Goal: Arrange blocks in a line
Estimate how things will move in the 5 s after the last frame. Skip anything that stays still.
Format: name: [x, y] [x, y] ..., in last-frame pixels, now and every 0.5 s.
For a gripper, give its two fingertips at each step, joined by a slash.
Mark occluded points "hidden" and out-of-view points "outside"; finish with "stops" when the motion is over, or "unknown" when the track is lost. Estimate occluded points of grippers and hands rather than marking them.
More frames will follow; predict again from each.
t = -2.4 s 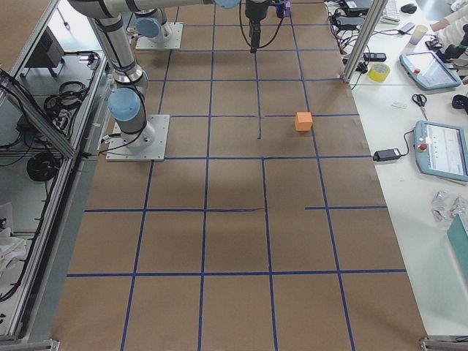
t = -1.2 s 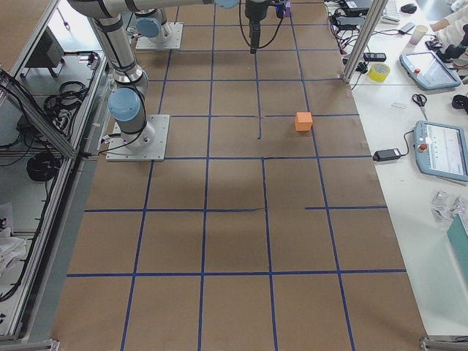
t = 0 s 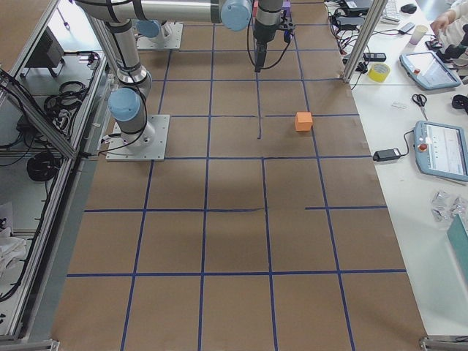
orange block: [303, 121] [303, 121] [303, 121] [303, 121] [304, 121] [305, 120] [306, 119] [300, 104] [293, 87] [286, 70] [280, 68]
robot's right gripper: [258, 57]/[257, 72] [285, 78]/[285, 93] [301, 97]/[302, 112] [305, 109]/[306, 123] [303, 115]/[305, 129] [302, 117]/[304, 130] [305, 118]/[306, 126] [305, 98]/[306, 106] [294, 74]/[295, 82] [284, 69]/[285, 76] [276, 67]/[277, 74]

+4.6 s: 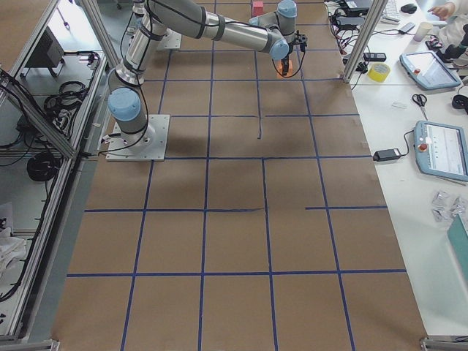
orange block: [285, 67] [279, 68] [274, 69] stops
robot's left gripper: outside outside outside outside outside [255, 7]/[255, 15] [257, 26]/[257, 35] [262, 30]/[262, 39] [271, 43]/[272, 52] [276, 56]/[278, 66] [275, 61]/[277, 72]
robot's right gripper: [283, 69]/[284, 76] [275, 67]/[276, 74] [273, 69]/[273, 76] [274, 63]/[274, 75] [276, 55]/[277, 66] [278, 50]/[280, 63] [268, 44]/[270, 57] [262, 43]/[264, 56] [263, 48]/[264, 62] [262, 50]/[263, 65] [260, 50]/[261, 65]

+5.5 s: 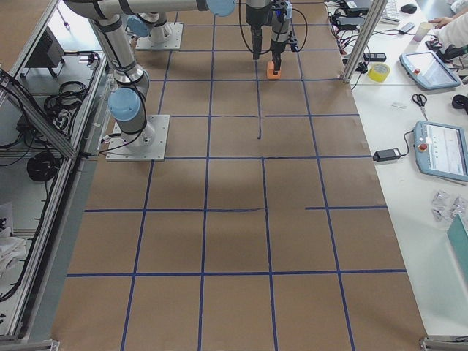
orange block: [273, 70] [275, 62] [276, 54] [278, 46] hidden hidden hidden [272, 3] [272, 5] stops
robot's left gripper: [274, 64]/[276, 74] [273, 69]/[274, 75] [273, 67]/[273, 73] [277, 45]/[279, 50] [277, 16]/[279, 21] [269, 0]/[270, 4] outside/[269, 3] [271, 2]/[272, 6] [273, 3]/[273, 7] [272, 5]/[273, 9] [271, 6]/[272, 10]
robot's right gripper: [255, 45]/[256, 59] [251, 43]/[252, 58] [247, 44]/[248, 58] [246, 43]/[247, 58] [246, 41]/[246, 56] [245, 40]/[244, 54] [244, 43]/[244, 57] [243, 48]/[242, 62] [243, 46]/[243, 59] stops

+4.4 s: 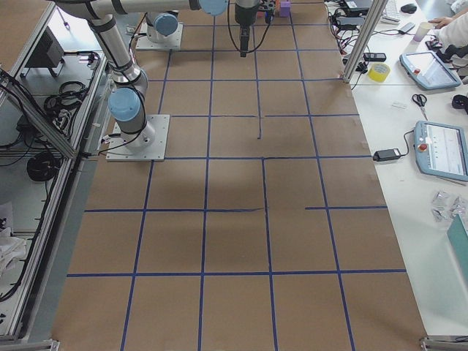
robot's left gripper: [272, 4]/[273, 8] [271, 6]/[272, 10] [271, 9]/[272, 13] [272, 11]/[272, 15] [272, 12]/[272, 16] [272, 12]/[272, 16] [271, 13]/[271, 18] [271, 9]/[272, 16] [270, 1]/[271, 9] outside outside

